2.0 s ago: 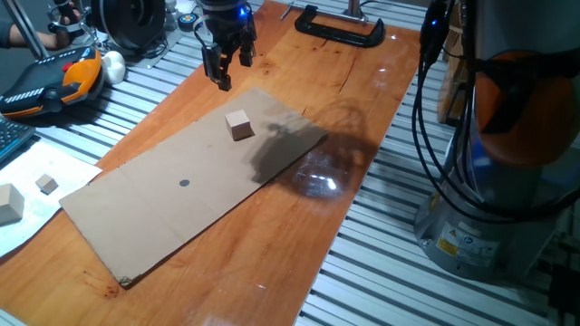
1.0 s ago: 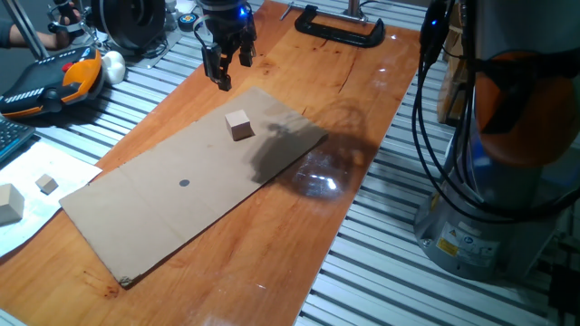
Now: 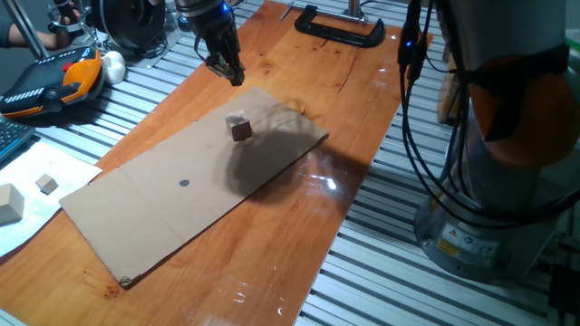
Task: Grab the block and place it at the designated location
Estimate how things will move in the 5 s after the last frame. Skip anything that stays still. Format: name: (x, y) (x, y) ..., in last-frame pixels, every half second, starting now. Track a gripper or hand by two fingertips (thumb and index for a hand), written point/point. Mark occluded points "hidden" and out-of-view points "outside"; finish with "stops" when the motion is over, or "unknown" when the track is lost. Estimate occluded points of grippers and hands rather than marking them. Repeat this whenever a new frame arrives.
operator's hand: (67, 20)/(77, 13) (67, 20)/(77, 13) (67, 20)/(77, 13) (67, 20)/(77, 13) (54, 9)/(66, 4) (43, 3)/(54, 0) outside outside (34, 13)/(43, 4) (40, 13)/(48, 4) (42, 15)/(49, 5)
gripper: (238, 82)/(239, 78) (238, 80)/(238, 80) (238, 80)/(238, 80) (238, 80)/(238, 80) (238, 81)/(238, 81) (238, 81)/(238, 81) (232, 85)/(232, 84) (226, 105)/(228, 92) (224, 116)/(228, 93) (228, 122)/(231, 99) (230, 126)/(234, 102)

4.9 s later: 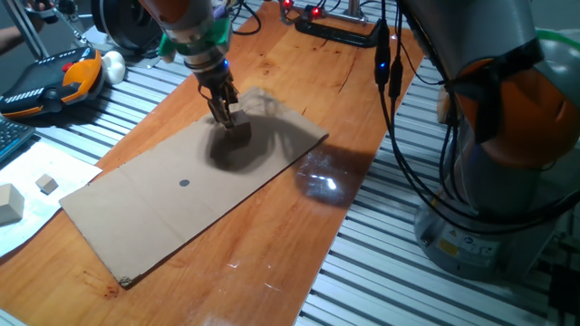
wooden block: (238, 125) (238, 125) (238, 125) (237, 126) (228, 123) (219, 119) (217, 122) (219, 120) (218, 119) (199, 131) (186, 158)
operator's hand: (42, 14)/(49, 5) (44, 18)/(51, 8) (46, 20)/(53, 10) (45, 19)/(53, 10) (38, 13)/(46, 5) (27, 11)/(36, 4) (25, 9)/(33, 3) outside outside outside (23, 9)/(32, 3)
gripper: (230, 125)/(233, 102) (232, 130)/(235, 105) (234, 132)/(237, 108) (234, 132)/(237, 115) (226, 127)/(231, 112) (211, 124)/(220, 109) (208, 129)/(221, 113) (209, 124)/(222, 109) (209, 124)/(222, 110) (191, 134)/(207, 119) (173, 159)/(190, 144)

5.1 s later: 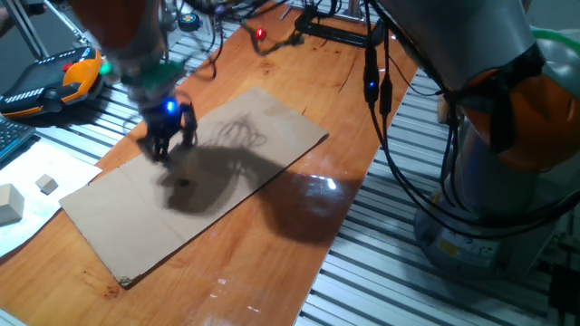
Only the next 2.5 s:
wooden block: (183, 163) (183, 171) stops
gripper: (171, 164)/(188, 149) (171, 175)/(188, 160) (169, 179)/(189, 162) (169, 172)/(190, 154) (185, 156)/(198, 143) (208, 126)/(209, 125)

